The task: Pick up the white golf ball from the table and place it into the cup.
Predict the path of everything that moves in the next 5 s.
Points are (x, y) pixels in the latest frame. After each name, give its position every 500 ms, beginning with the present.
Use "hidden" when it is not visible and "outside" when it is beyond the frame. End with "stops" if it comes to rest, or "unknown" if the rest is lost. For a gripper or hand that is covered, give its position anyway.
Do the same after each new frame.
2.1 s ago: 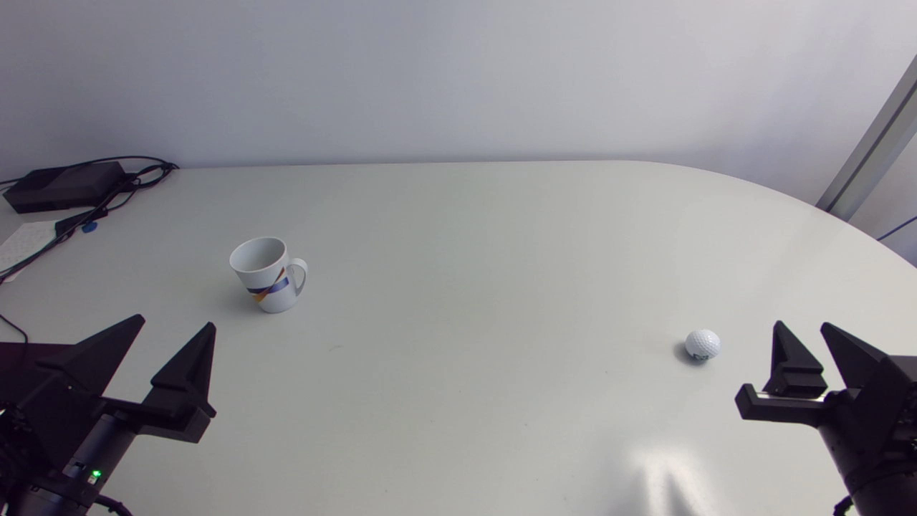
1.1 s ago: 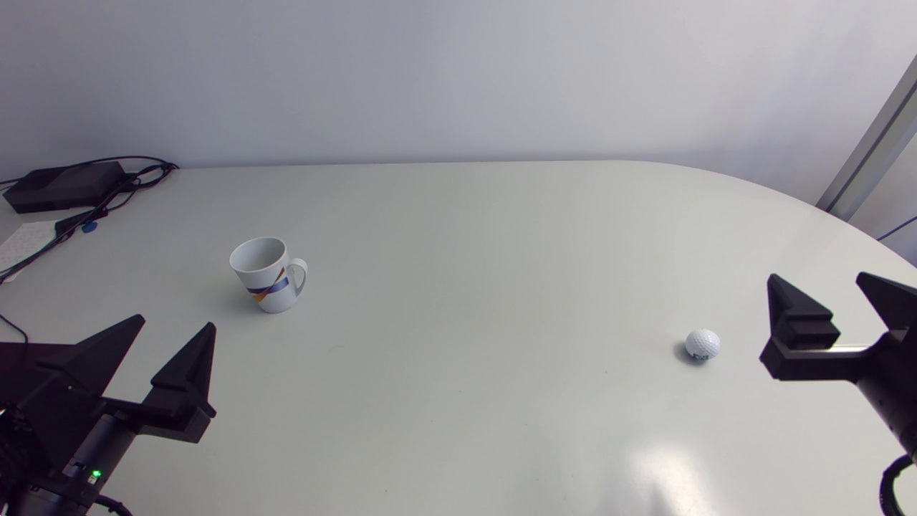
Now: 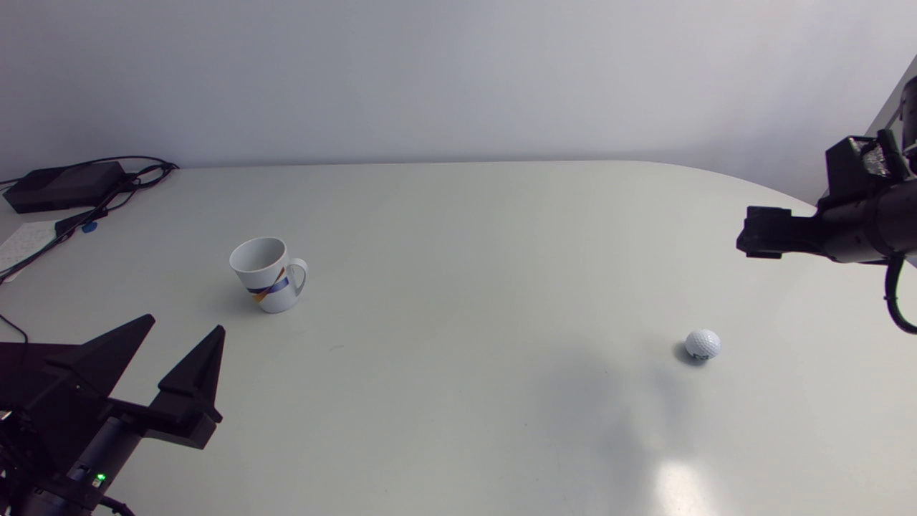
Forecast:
white golf ball: (702, 344) (702, 344) (702, 344) (702, 344) (702, 344) (702, 344) (702, 344) (703, 345) (671, 330) (618, 304) (564, 279)
robot's left gripper: (182, 339) (184, 340) (197, 351) (209, 300) (262, 292) (295, 304) (299, 302) (302, 302) (314, 307) (373, 321) (414, 301)
robot's right gripper: (775, 249) (735, 287) (713, 334) (707, 345) (705, 353) (700, 351) (698, 348) (699, 346) (688, 325) (625, 296) (562, 275)

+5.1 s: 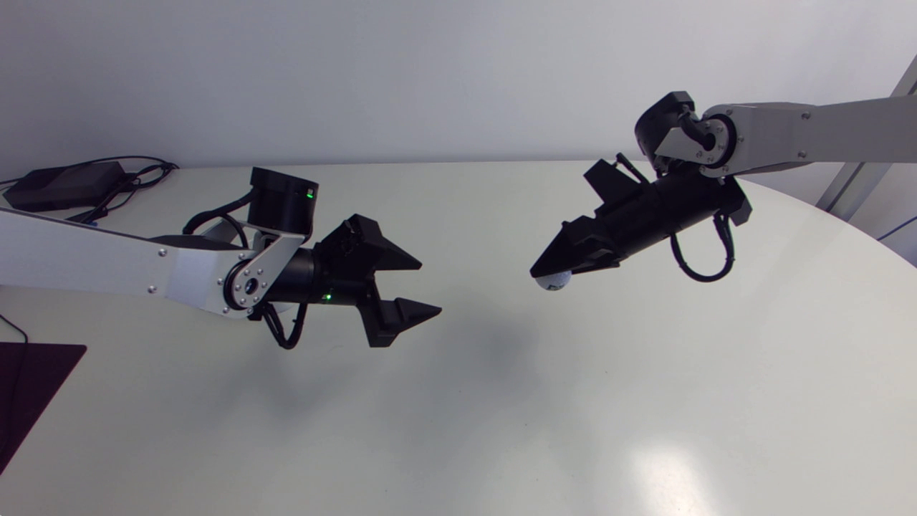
white golf ball: (553, 274) (504, 278) (488, 283) (485, 294) (487, 299) (487, 300) (486, 302) (487, 301) (386, 245) (308, 232) (241, 234)
robot's left gripper: (422, 294) (448, 293) (486, 310) (488, 303) (490, 303) (490, 305) (491, 306) (493, 310) (398, 251) (274, 217) (245, 236)
robot's right gripper: (550, 274) (502, 278) (486, 285) (481, 295) (482, 301) (479, 301) (480, 302) (483, 284) (580, 220) (600, 230) (609, 248)

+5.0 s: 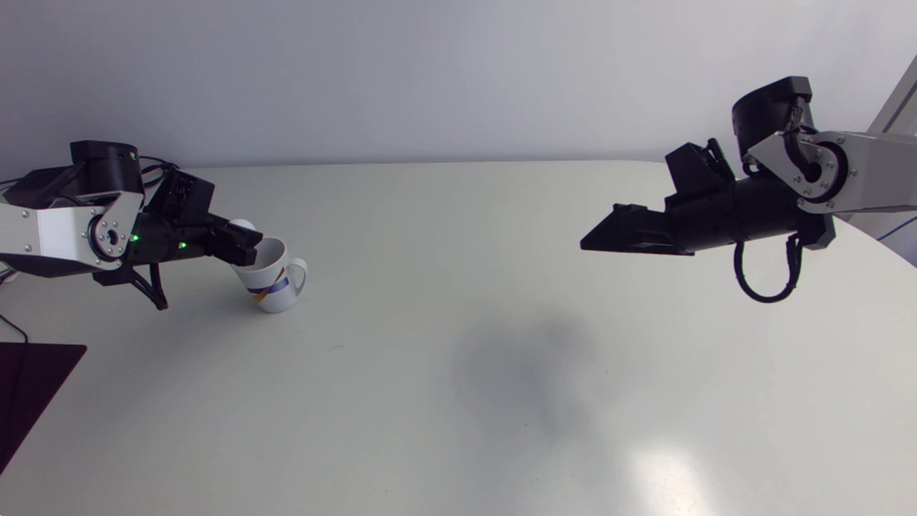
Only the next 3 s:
robot's left gripper: (245, 236) (250, 245) (264, 245) (261, 249) (213, 202) (159, 225) (152, 281)
robot's right gripper: (609, 248) (610, 258) (616, 264) (618, 265) (669, 233) (721, 265) (738, 309)

